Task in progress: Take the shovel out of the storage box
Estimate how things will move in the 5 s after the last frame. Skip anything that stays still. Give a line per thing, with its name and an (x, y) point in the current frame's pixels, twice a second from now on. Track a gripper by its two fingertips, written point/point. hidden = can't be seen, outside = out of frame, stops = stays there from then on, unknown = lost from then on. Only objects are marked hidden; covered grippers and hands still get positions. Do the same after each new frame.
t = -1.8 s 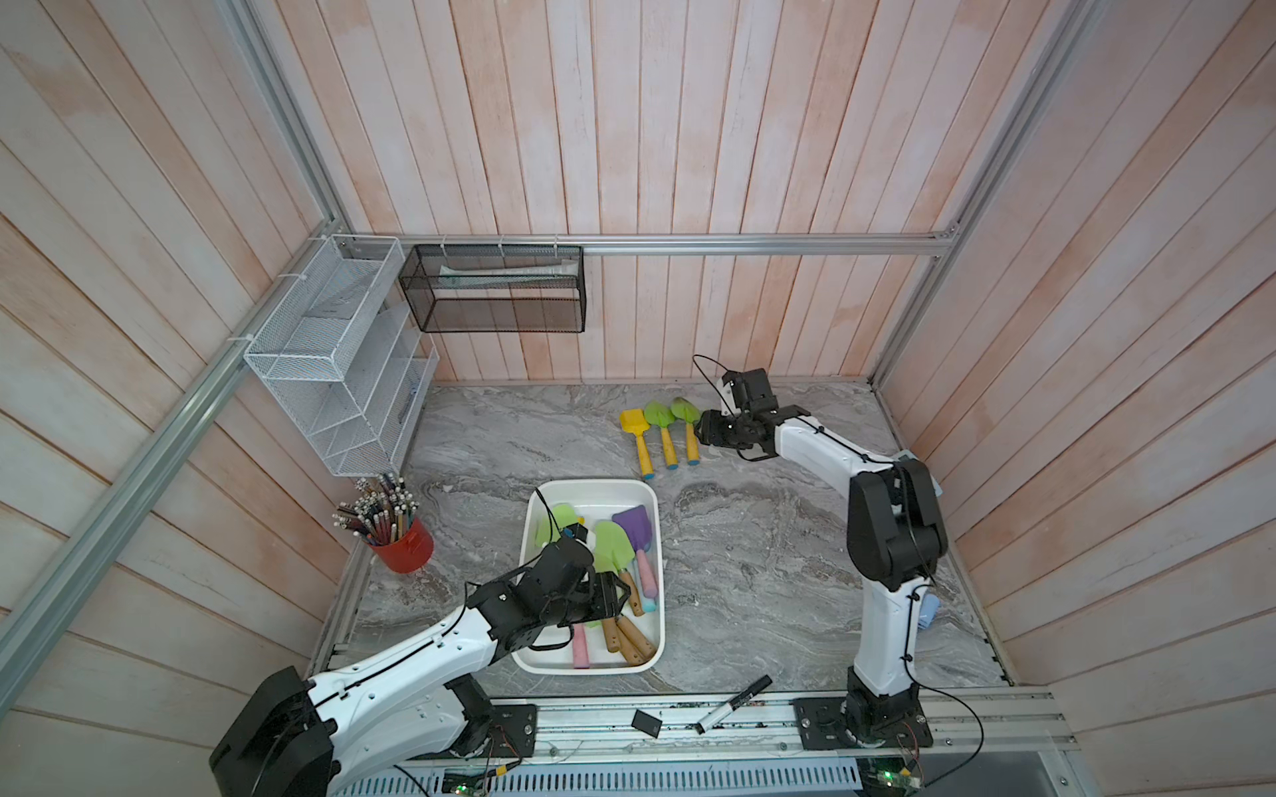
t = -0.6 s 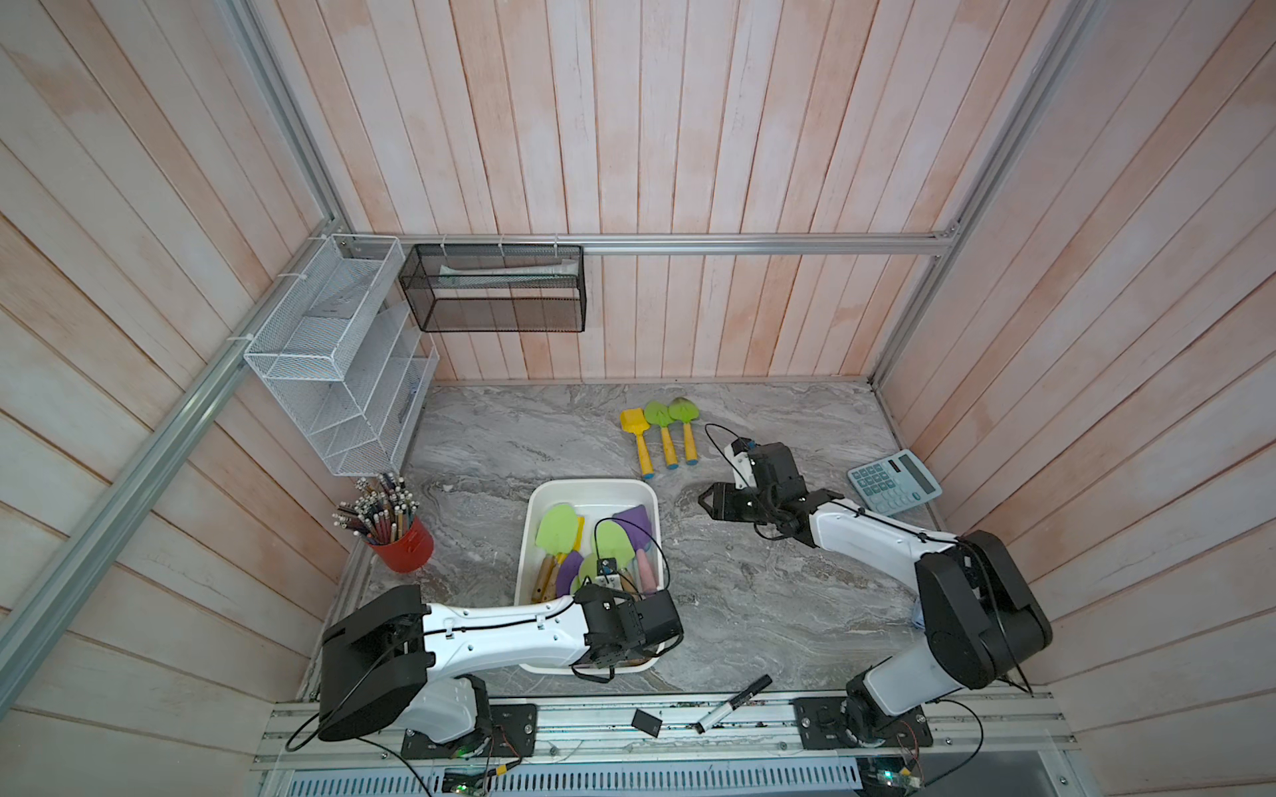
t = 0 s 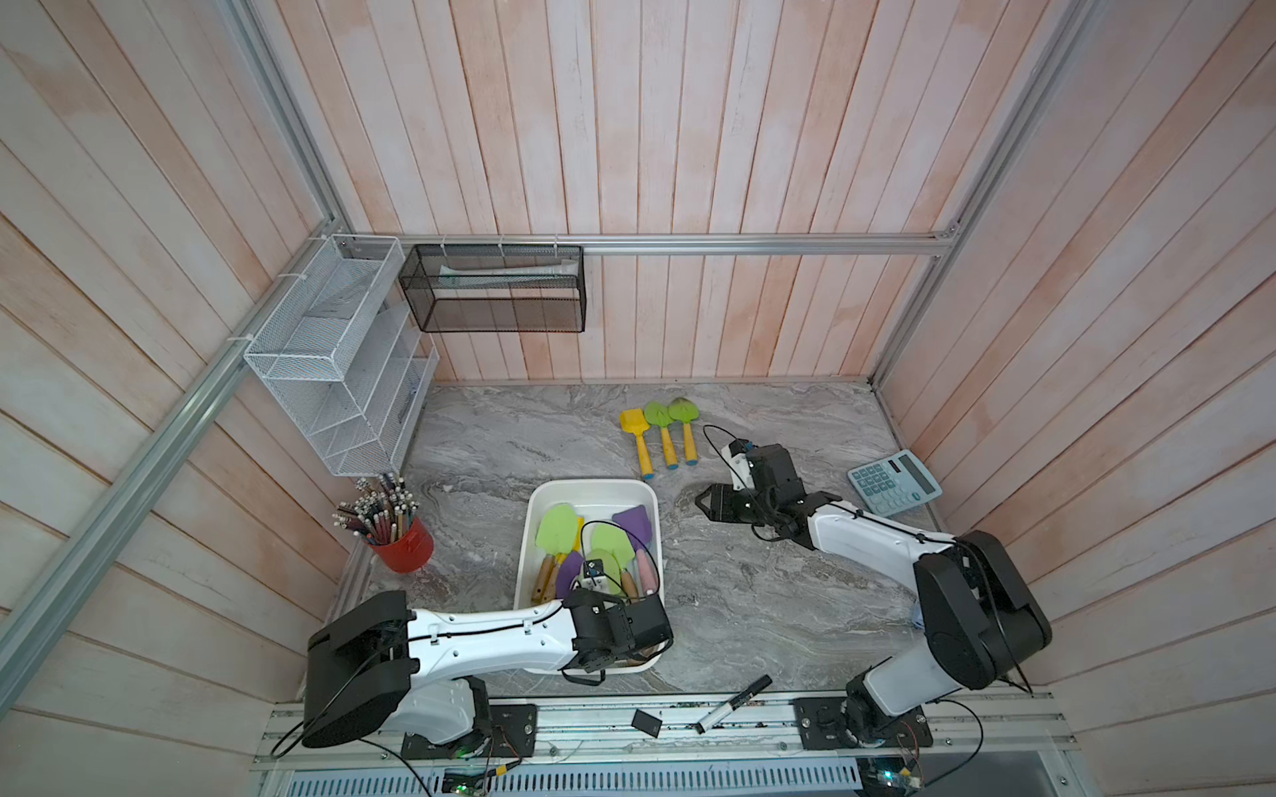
light green shovel with wooden handle: (618, 620) (617, 617) (604, 578) (586, 522) (595, 498) (607, 492) (613, 492) (614, 492) (614, 492) (652, 474) (701, 446)
robot's left gripper: (596, 637)/(614, 634) (600, 634)/(612, 632) (600, 616)/(611, 613) (588, 575)/(597, 572) (597, 550)/(603, 547) (609, 546)/(613, 544) (616, 546)/(618, 544) (616, 545)/(618, 543) (617, 545)/(619, 543) (600, 542)/(611, 535) (582, 565)/(601, 556)
robot's right gripper: (696, 500)/(716, 502) (696, 501)/(715, 503) (695, 494)/(713, 495) (665, 495)/(680, 494) (636, 519)/(640, 517) (620, 517)/(620, 517) (614, 507)/(611, 508) (611, 507)/(608, 509) (608, 508)/(606, 510) (646, 473)/(645, 476) (695, 439)/(702, 441)

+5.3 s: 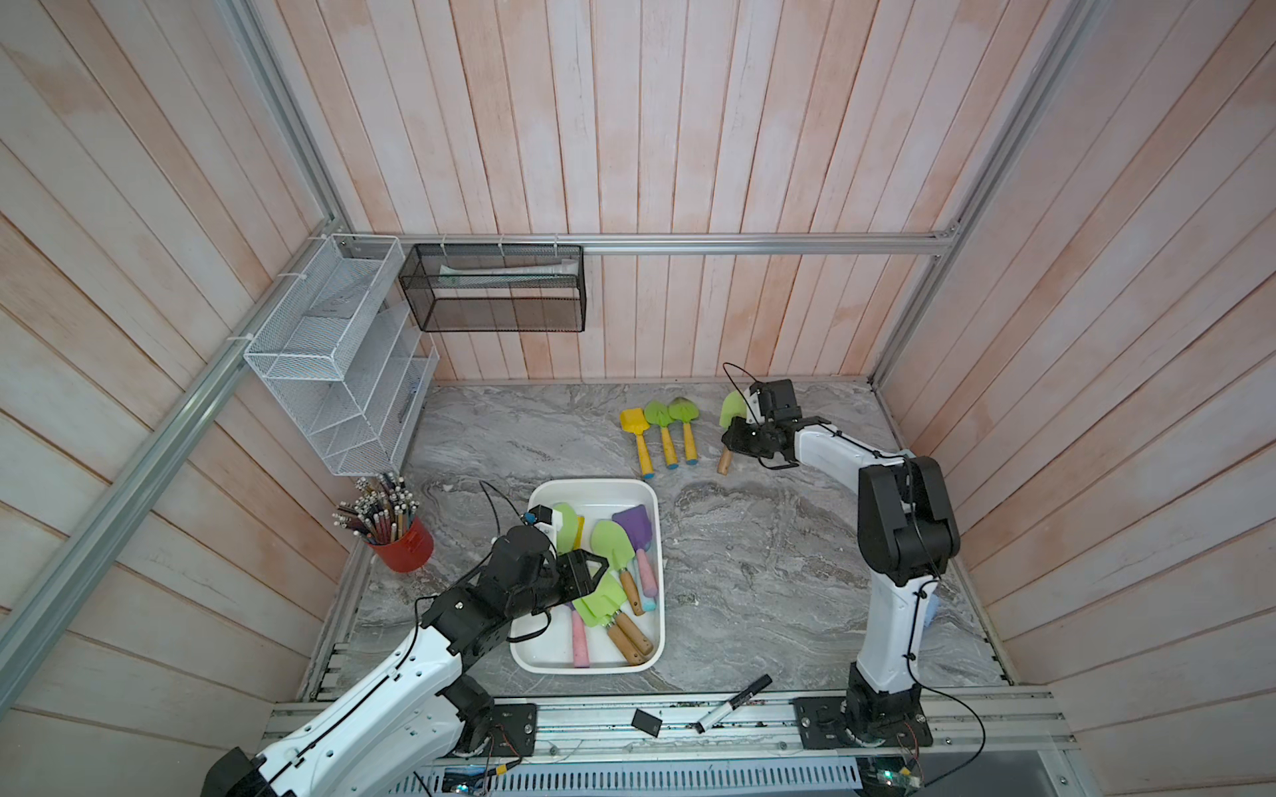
light green shovel with wooden handle: (620, 618) (620, 618) (620, 618) (620, 618) (620, 618) (620, 618) (620, 618) (616, 616) (612, 614) (608, 610) (601, 571)
robot's left gripper: (587, 571)/(607, 564) (587, 583)/(607, 576) (588, 587)/(608, 580) (595, 597)/(616, 590) (620, 605)/(644, 600) (625, 628)/(651, 620) (625, 634)/(649, 626) (620, 639)/(632, 635) (613, 641)/(628, 638) (616, 632)/(627, 630) (597, 578)/(605, 574)
robot's right gripper: (722, 439)/(731, 441) (720, 433)/(729, 434) (710, 430)/(719, 432) (711, 434)/(729, 436) (716, 432)/(738, 433) (714, 461)/(736, 462) (713, 468)/(735, 469) (713, 465)/(735, 466) (712, 466)/(734, 467) (714, 462)/(736, 464) (694, 467)/(714, 467)

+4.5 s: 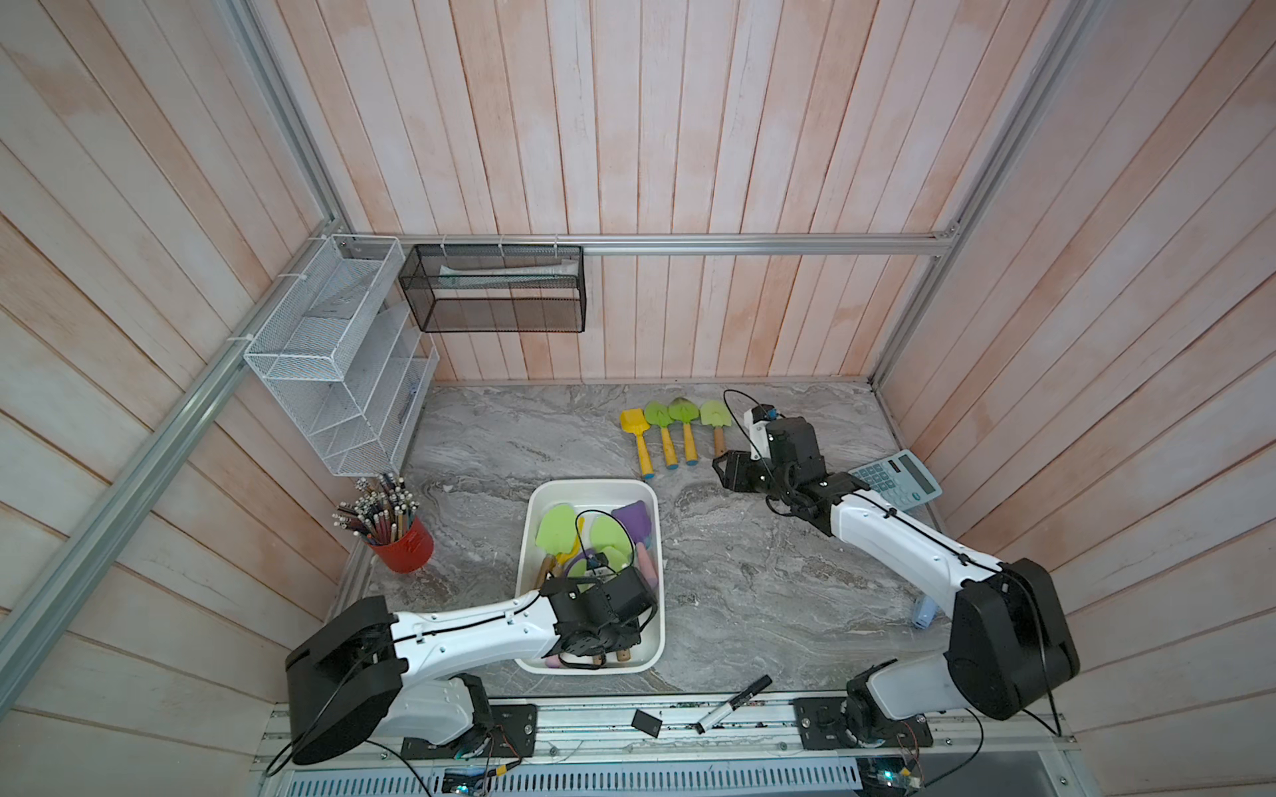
light green shovel with wooden handle: (608, 610) (601, 571) (594, 532) (609, 518) (616, 516) (628, 505) (640, 493) (652, 482) (689, 461) (726, 440) (754, 422)
robot's left gripper: (616, 632)/(627, 630) (597, 578)/(605, 574) (607, 563)/(612, 560) (622, 552)/(626, 551) (629, 552)/(632, 551) (631, 552)/(634, 552) (629, 554)/(636, 554) (618, 556)/(630, 555) (593, 573)/(614, 567) (590, 585)/(613, 581) (586, 592)/(609, 588)
robot's right gripper: (714, 462)/(736, 464) (694, 467)/(714, 467) (648, 512)/(654, 508) (633, 533)/(633, 530) (622, 542)/(619, 540) (620, 537)/(616, 536) (618, 535)/(615, 535) (649, 496)/(648, 497) (708, 444)/(712, 448) (741, 431)/(750, 434) (749, 430)/(758, 432)

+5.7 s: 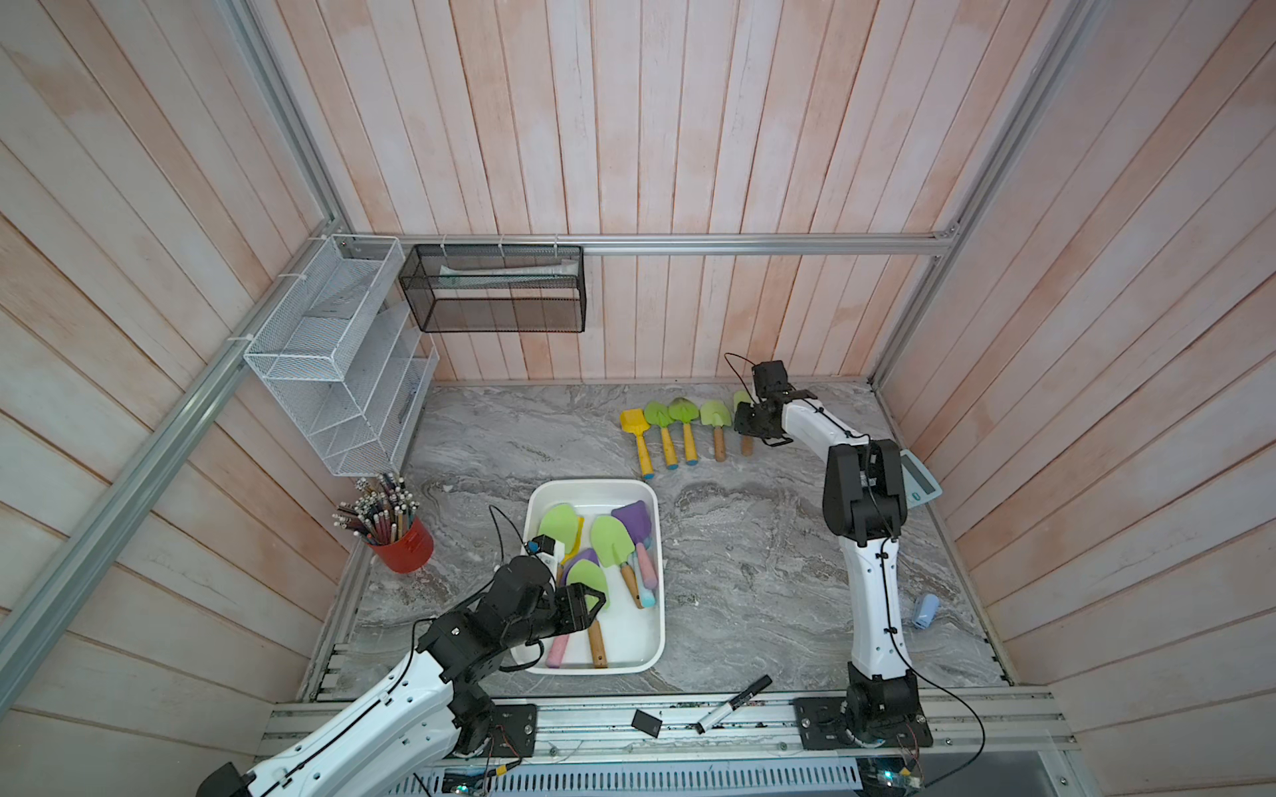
light green shovel with wooden handle: (592, 612) (592, 612) (592, 612) (592, 612) (592, 614) (591, 588) (588, 551) (595, 524) (606, 514) stops
robot's left gripper: (582, 604)/(604, 599) (585, 611)/(608, 606) (588, 618)/(614, 615) (587, 643)/(616, 639) (589, 649)/(610, 645) (591, 639)/(603, 636) (589, 582)/(598, 578) (605, 558)/(611, 554) (617, 544)/(620, 543) stops
robot's right gripper: (740, 425)/(750, 427) (737, 427)/(754, 430) (740, 424)/(762, 428) (715, 467)/(737, 469) (712, 477)/(734, 478) (713, 476)/(734, 477) (707, 472)/(727, 473) (673, 487)/(685, 487) (637, 515)/(639, 514) (619, 530)/(617, 529) (610, 529)/(607, 529)

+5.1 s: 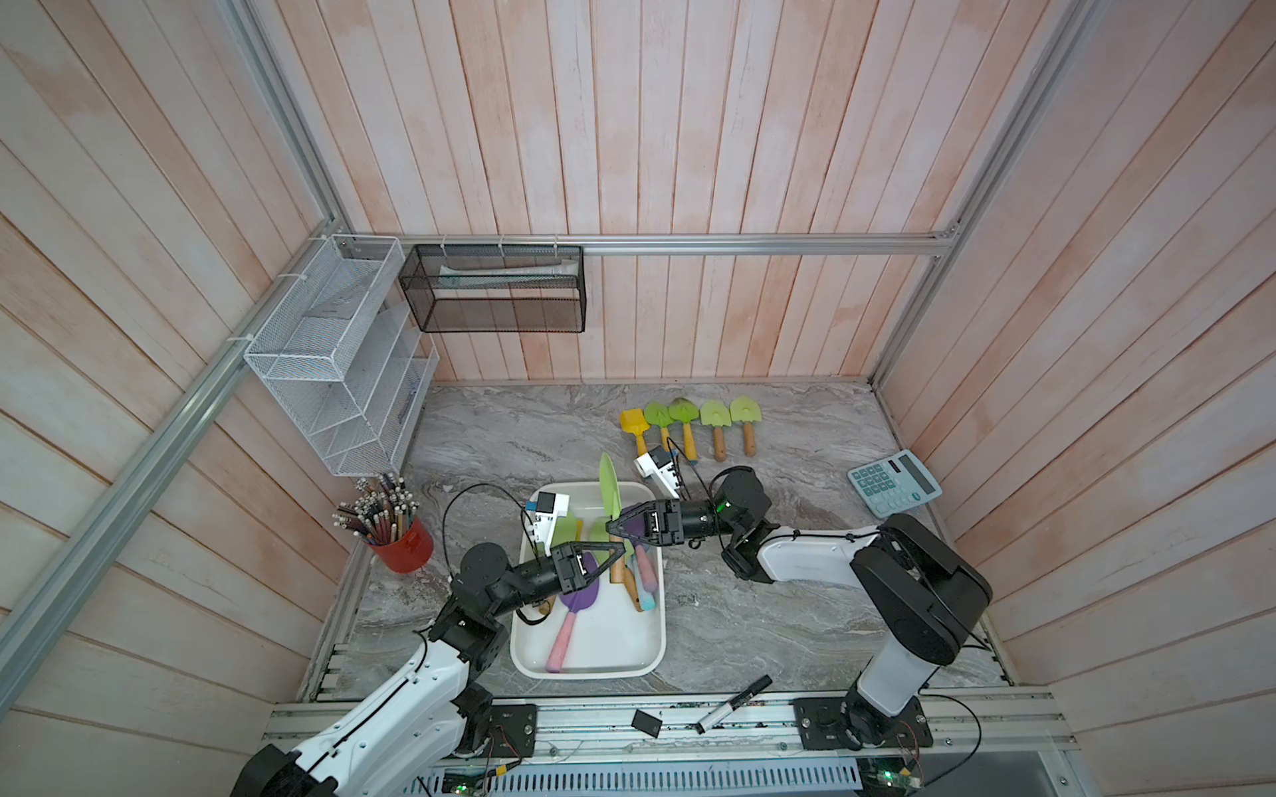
light green shovel with wooden handle: (612, 514) (623, 503) (674, 475) (734, 441) (773, 425) (785, 421) (781, 422) stops
robot's left gripper: (621, 549)/(623, 548) (617, 554)/(623, 553) (600, 554)/(613, 549) (576, 578)/(594, 570) (569, 596)/(590, 590) (567, 595)/(588, 589) (564, 600)/(585, 594) stops
robot's right gripper: (609, 529)/(606, 529) (613, 521)/(611, 521) (667, 475)/(667, 477) (727, 450)/(732, 454) (781, 433)/(790, 437) (780, 426)/(789, 428) (774, 421)/(783, 424) (771, 426)/(781, 429) (769, 427)/(782, 431) (780, 411)/(799, 417) (764, 416)/(785, 422)

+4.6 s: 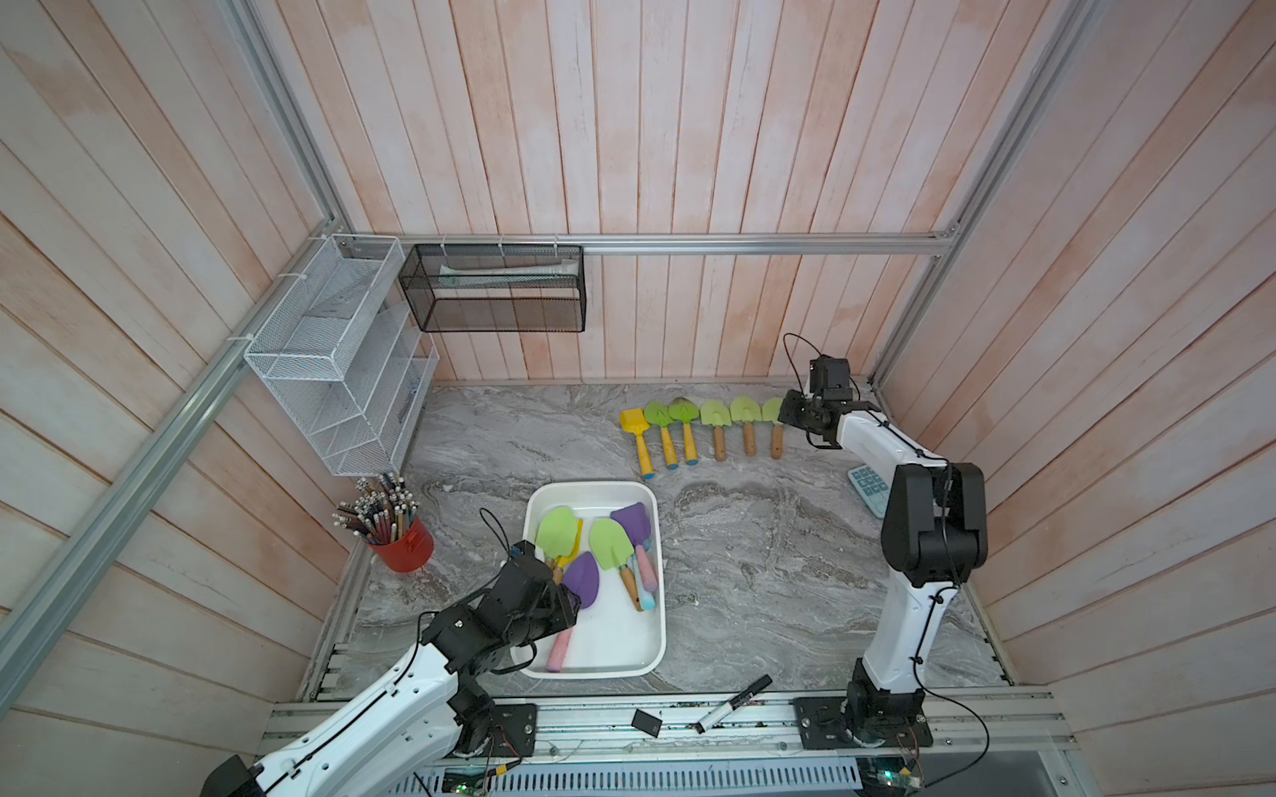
purple shovel with pink handle: (572, 608) (572, 608) (572, 608) (572, 608) (577, 606) (589, 591) (598, 553) (600, 531) (603, 523) stops
robot's left gripper: (558, 609)/(580, 601) (559, 609)/(581, 601) (557, 617)/(579, 611) (554, 638)/(578, 633) (564, 640)/(578, 638) (586, 622)/(598, 620) (595, 578)/(604, 575) (600, 556)/(606, 554) (608, 554)/(613, 552) stops
robot's right gripper: (782, 408)/(801, 414) (751, 418)/(772, 424) (709, 476)/(730, 476) (709, 484)/(730, 485) (707, 484)/(728, 485) (709, 483)/(730, 484) (698, 495)/(717, 495) (648, 522)/(655, 520) (621, 533)/(621, 532) (607, 536)/(605, 535) (604, 534)/(602, 535)

